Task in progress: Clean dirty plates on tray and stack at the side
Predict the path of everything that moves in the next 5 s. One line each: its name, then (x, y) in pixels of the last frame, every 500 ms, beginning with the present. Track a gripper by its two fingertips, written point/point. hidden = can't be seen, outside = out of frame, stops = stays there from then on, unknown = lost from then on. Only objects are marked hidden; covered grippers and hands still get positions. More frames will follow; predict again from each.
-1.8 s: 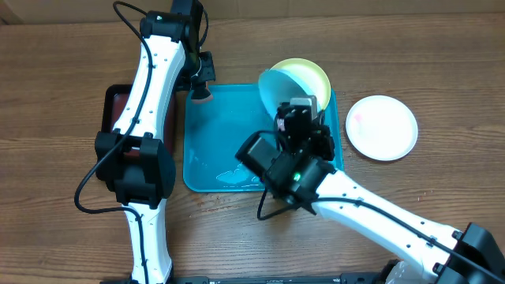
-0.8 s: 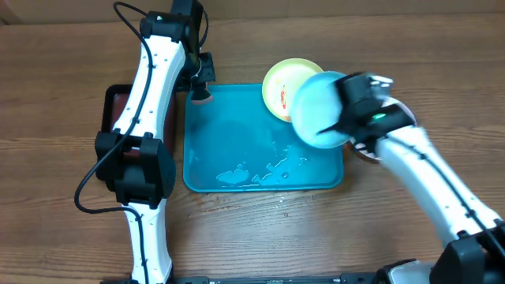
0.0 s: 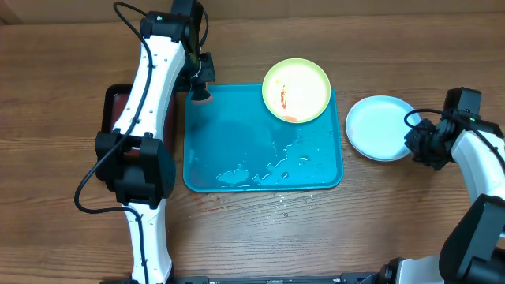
yellow plate: (296, 90) (296, 90) (295, 89) (293, 86) (288, 87) (284, 88) (279, 91) (267, 111) (245, 135) stops
robot's right gripper: (410, 144)/(417, 151) (366, 101)/(376, 108) (316, 110)/(324, 114) (302, 124)/(303, 125) (276, 154)/(277, 154) (296, 110)/(299, 111) (300, 117)/(304, 118) (284, 140)/(289, 141) (270, 146)/(284, 147) (269, 120)/(282, 116) (269, 122)/(277, 120)

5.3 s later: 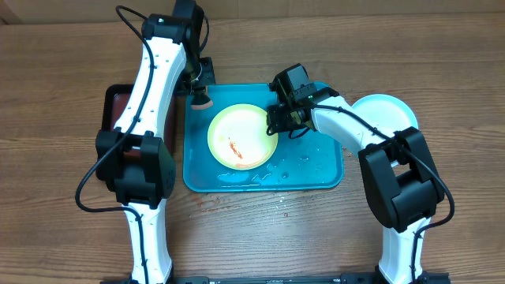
yellow plate: (242, 136) (241, 133) (239, 129) (239, 125) (239, 124) (232, 131) (226, 137) (231, 134) (235, 129) stops
green and pink sponge: (201, 95) (201, 95) (201, 95) (210, 110) (218, 123) (221, 129) (218, 133) (226, 141) (219, 132) (226, 125) (233, 125)
robot's left gripper: (200, 93)/(200, 93) (200, 93)/(200, 93) (200, 93)/(200, 93) (208, 103)/(209, 103) (222, 122)/(222, 122) (231, 132)/(231, 132) (202, 129)/(202, 129) (231, 142)/(231, 142) (215, 132)/(215, 132) (225, 118)/(225, 118) (243, 123)/(244, 123)
robot's right gripper: (269, 123)/(277, 122) (269, 121)/(274, 120) (274, 127)/(274, 127) (274, 129)/(274, 129) (274, 129)/(274, 129) (262, 136)/(262, 136) (261, 137)/(261, 137) (265, 133)/(265, 133) (270, 131)/(270, 131) stops

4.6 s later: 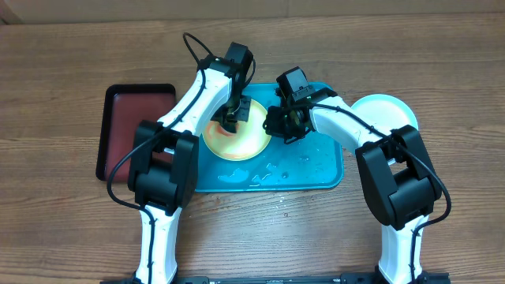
yellow plate: (236, 129) (236, 130) (236, 131) (236, 133) (252, 136) (264, 103) (292, 89) (290, 107) (319, 118) (374, 120) (384, 122)
green and pink sponge: (228, 124) (235, 125) (242, 126) (237, 114) (202, 94) (200, 94) (200, 94) (200, 95) (200, 96) (200, 98) (178, 102)
robot's left gripper: (236, 123)/(236, 123) (233, 122)/(233, 122) (230, 131)/(230, 131) (234, 114)/(234, 114) (200, 94)/(200, 94) (199, 94)/(199, 94) (199, 94)/(199, 94) (199, 94)/(199, 94) (198, 98)/(198, 98) (198, 98)/(198, 98) (194, 101)/(194, 101)
robot's right gripper: (270, 131)/(270, 131) (270, 131)/(270, 131) (270, 132)/(270, 132) (270, 136)/(270, 136) (290, 135)/(290, 135) (309, 112)/(309, 112) (328, 99)/(328, 99) (315, 114)/(315, 114) (365, 111)/(365, 111) (417, 134)/(417, 134) (402, 141)/(417, 153)

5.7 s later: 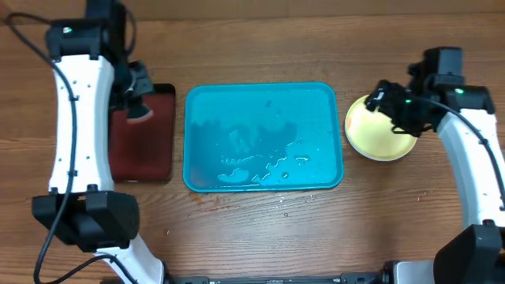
green and pink sponge: (139, 109) (130, 127) (138, 140) stops
robot's left gripper: (135, 105)/(135, 104) (132, 129)/(133, 129) (123, 131)/(142, 121) (137, 71)/(170, 44) (142, 72)/(173, 42) (143, 71)/(173, 42) (143, 71)/(173, 42) (143, 71)/(173, 42) (143, 71)/(173, 42) (140, 73)/(174, 45) (55, 115)/(119, 94)
robot's right gripper: (366, 103)/(395, 119) (335, 104)/(367, 114) (339, 113)/(364, 121) (360, 92)/(403, 100) (373, 131)/(416, 126) (367, 135)/(408, 130) (361, 154)/(399, 149) (355, 162)/(391, 158) stops

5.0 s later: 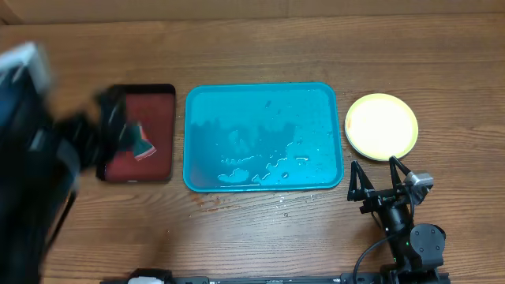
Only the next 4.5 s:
robot's left gripper: (55, 115)/(119, 94) (101, 121)/(160, 133) (134, 155)/(181, 164) (138, 164)/(182, 170) stops

